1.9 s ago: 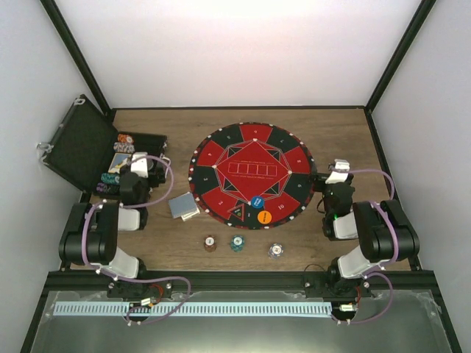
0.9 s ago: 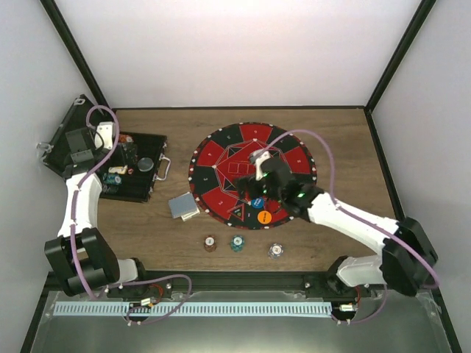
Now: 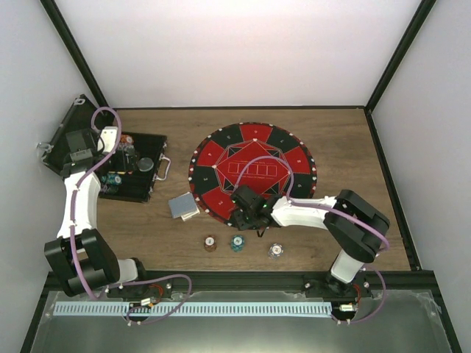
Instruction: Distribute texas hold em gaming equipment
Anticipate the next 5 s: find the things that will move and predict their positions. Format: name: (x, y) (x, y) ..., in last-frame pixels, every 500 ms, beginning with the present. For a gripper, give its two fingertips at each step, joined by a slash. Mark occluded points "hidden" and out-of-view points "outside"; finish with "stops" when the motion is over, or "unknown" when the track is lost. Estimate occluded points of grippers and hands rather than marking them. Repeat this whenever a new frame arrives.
triangular black and red marker: (237, 212) hidden (206, 178) stops
blue small blind button: hidden hidden (257, 201) hidden hidden hidden hidden hidden (244, 141) stops
robot's left gripper: (113, 153)/(139, 154) (113, 152)/(139, 153) (119, 156)/(144, 158) (125, 158)/(148, 162) (127, 156)/(150, 160) (128, 158)/(151, 163) (130, 158)/(152, 164) (133, 159)/(153, 167) stops
robot's right gripper: (235, 220)/(247, 215) (232, 212)/(237, 209) (210, 186)/(215, 184) (211, 185)/(229, 177) (250, 208)/(269, 201) (252, 209)/(264, 205) (251, 193)/(258, 191) (245, 152)/(252, 151) (244, 152)/(257, 149) (242, 209)/(255, 203) (253, 223)/(261, 220)

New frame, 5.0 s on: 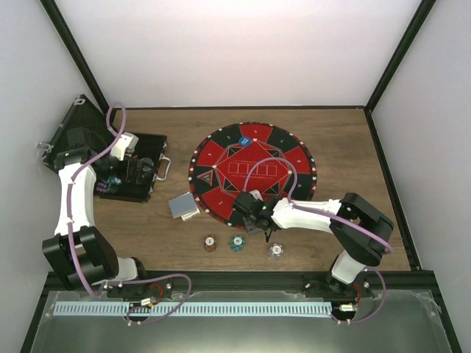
robot's left gripper: (135, 161)/(154, 169) (136, 162)/(155, 172) (140, 168)/(157, 180) (160, 191)/(171, 211) (169, 192)/(176, 215) (173, 194)/(179, 218) (173, 197)/(179, 220) (172, 198)/(178, 221) (172, 198)/(178, 221) stops
robot's right gripper: (252, 223)/(261, 220) (267, 211)/(274, 210) (282, 201)/(289, 201) (253, 187)/(277, 186) (242, 192)/(265, 190) (242, 193)/(265, 191) (242, 194)/(266, 192) (242, 194)/(265, 192) (243, 195)/(266, 193) (242, 195)/(264, 193) (242, 196)/(262, 195)

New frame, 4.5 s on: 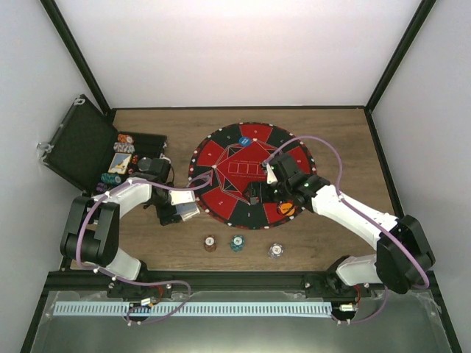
blue-backed card deck: (182, 204) (183, 203) (185, 199) (188, 194) (192, 193) (197, 196) (199, 198) (200, 201) (204, 203) stops
robot's left gripper: (174, 197)/(178, 221) (176, 199)/(179, 217) (176, 198)/(179, 213) (171, 198)/(173, 214) (185, 191)/(186, 208) (191, 193)/(191, 212) (192, 190)/(192, 209) (197, 185)/(198, 215) (201, 190)/(201, 219) (201, 194)/(201, 222) (201, 195)/(201, 216)
robot's right gripper: (242, 195)/(264, 193) (242, 196)/(262, 195) (241, 198)/(260, 197) (235, 196)/(253, 195) (213, 197)/(225, 199) (200, 198)/(208, 202) (195, 200)/(198, 202) (194, 200)/(195, 201) (200, 208)/(201, 209) stops

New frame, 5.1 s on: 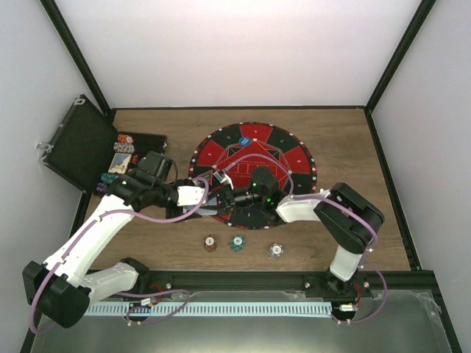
blue-backed card deck: (205, 204) (203, 204) (201, 204) (199, 204) (198, 205) (198, 205) (199, 204) (193, 199) (174, 194) (164, 196) (164, 195)
robot's left gripper: (201, 195)/(201, 216) (201, 192)/(201, 220) (201, 194)/(201, 217) (201, 196)/(200, 217) (199, 198)/(199, 218) (199, 197)/(199, 217) (199, 196)/(200, 216) (194, 193)/(196, 212) (173, 189)/(178, 206) (162, 192)/(168, 208) (161, 191)/(168, 207)
robot's right gripper: (199, 207)/(199, 208) (197, 205)/(198, 207) (194, 207)/(194, 209) (193, 207)/(194, 210) (193, 207)/(198, 211) (198, 204)/(203, 208) (205, 202)/(210, 206) (206, 196)/(216, 202) (205, 219)/(223, 214) (193, 246)/(212, 231) (200, 245)/(215, 233)

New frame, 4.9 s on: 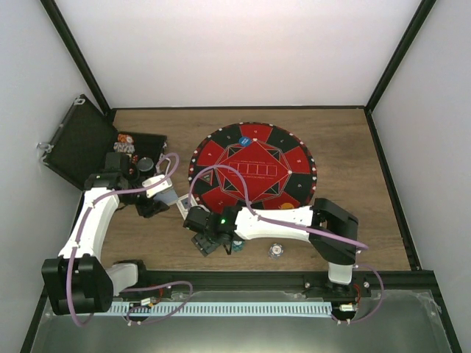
robot's right gripper: (200, 245)/(215, 232) (202, 248)/(215, 236) (203, 247)/(215, 237) (203, 247)/(215, 236) (205, 245)/(214, 238) (204, 231)/(213, 223) (219, 185)/(228, 180) (213, 186)/(221, 181) (209, 188)/(222, 180) (203, 194)/(222, 183) (197, 242)/(215, 227)

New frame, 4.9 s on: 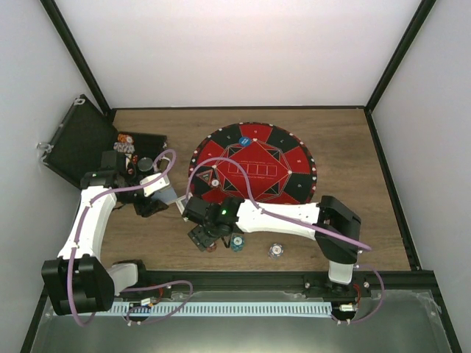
red and black poker chip: (210, 243) hidden hidden hidden hidden hidden hidden hidden hidden (252, 149) (252, 149)
robot's right gripper: (196, 240)/(214, 225) (203, 250)/(218, 237) (203, 249)/(215, 239) (205, 246)/(214, 239) (206, 237)/(215, 230) (236, 158)/(246, 155) (250, 145)/(259, 143) (245, 149)/(262, 147) (229, 169)/(248, 162) (198, 240)/(215, 226) (202, 247)/(217, 234)

